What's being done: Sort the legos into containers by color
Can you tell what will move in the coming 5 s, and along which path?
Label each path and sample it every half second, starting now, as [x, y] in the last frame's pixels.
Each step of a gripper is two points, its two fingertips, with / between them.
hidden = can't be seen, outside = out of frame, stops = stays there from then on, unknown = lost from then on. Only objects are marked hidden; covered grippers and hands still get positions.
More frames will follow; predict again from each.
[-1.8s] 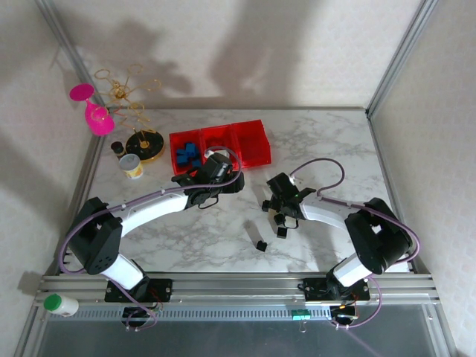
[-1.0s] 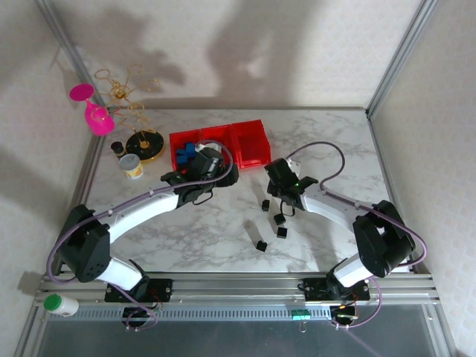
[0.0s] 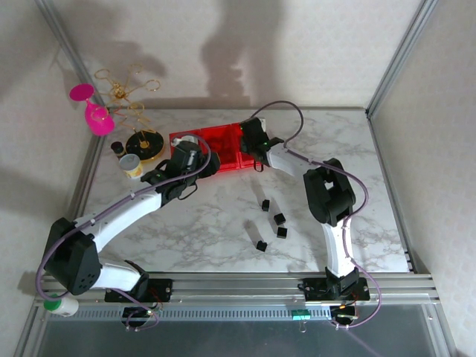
black lego brick: [266, 205] [266, 205] [266, 205] hidden hidden hidden hidden hidden [258, 155] stops
robot's left gripper: [195, 163]/[213, 158] [195, 163]/[213, 158] [203, 182]/[222, 178] [202, 185]/[224, 181] [201, 185]/[225, 181] [197, 174]/[222, 167] [191, 167]/[215, 160] [190, 167]/[214, 159] [200, 174]/[224, 169] [211, 190]/[236, 187] [212, 190]/[236, 187]
robot's right gripper: [246, 142]/[258, 143] [246, 142]/[262, 143] [255, 186]/[273, 187] [260, 202]/[272, 203] [260, 199]/[266, 199] [254, 160]/[259, 160] [253, 143]/[258, 143] [249, 137]/[261, 137] [260, 157]/[276, 159] [270, 209]/[288, 209] [274, 221]/[289, 220]

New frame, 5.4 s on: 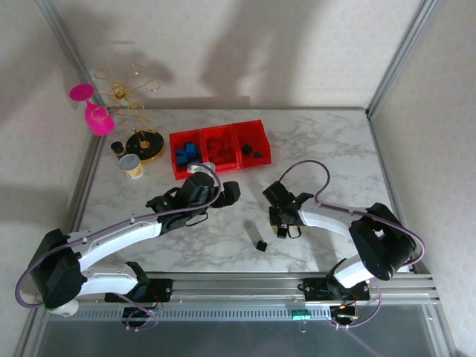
robot's left gripper: [211, 190]/[235, 187] [210, 189]/[234, 185] [199, 175]/[223, 169] [190, 168]/[214, 160] [191, 168]/[215, 161] [207, 181]/[231, 178] [213, 194]/[237, 192] [213, 195]/[237, 192] [212, 194]/[236, 191] [203, 182]/[227, 177] [192, 172]/[216, 165]
robot's right gripper: [276, 218]/[286, 217] [272, 207]/[279, 207] [263, 157]/[270, 158] [252, 139]/[259, 139] [249, 137]/[262, 137] [264, 168]/[281, 169] [272, 215]/[291, 217] [275, 232]/[288, 233] [276, 226]/[284, 227] [266, 179]/[274, 180] [255, 146]/[263, 146]

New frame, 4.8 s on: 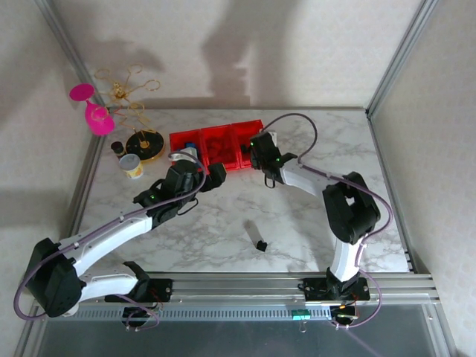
robot's left gripper: [196, 174]/[220, 167] [191, 172]/[214, 163] [193, 170]/[216, 163] [201, 187]/[224, 182] [201, 198]/[224, 194] [198, 199]/[221, 194] [198, 199]/[221, 194] [194, 190]/[218, 184] [187, 177]/[210, 169] [180, 174]/[203, 164] [154, 172]/[178, 159]
robot's right gripper: [258, 156]/[266, 156] [250, 135]/[260, 135] [249, 140]/[262, 140] [251, 184]/[268, 183] [253, 232]/[273, 232] [253, 243]/[267, 244] [257, 242]/[267, 243] [258, 196]/[268, 197] [252, 145]/[261, 145] [243, 133]/[255, 133] [268, 137]/[295, 139]

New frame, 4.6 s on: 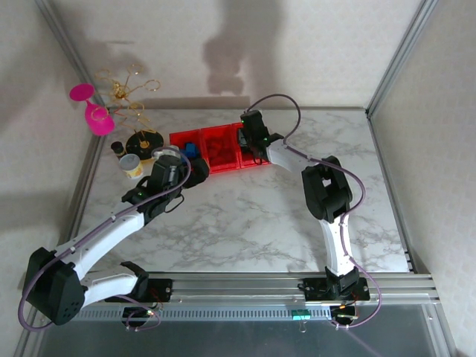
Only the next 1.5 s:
robot's left gripper: [179, 173]/[202, 164] [138, 174]/[162, 160] [108, 195]/[131, 178] [129, 177]/[154, 169]
robot's right gripper: [242, 133]/[255, 133] [284, 142]/[311, 146] [330, 170]/[354, 180] [320, 172]/[345, 176]

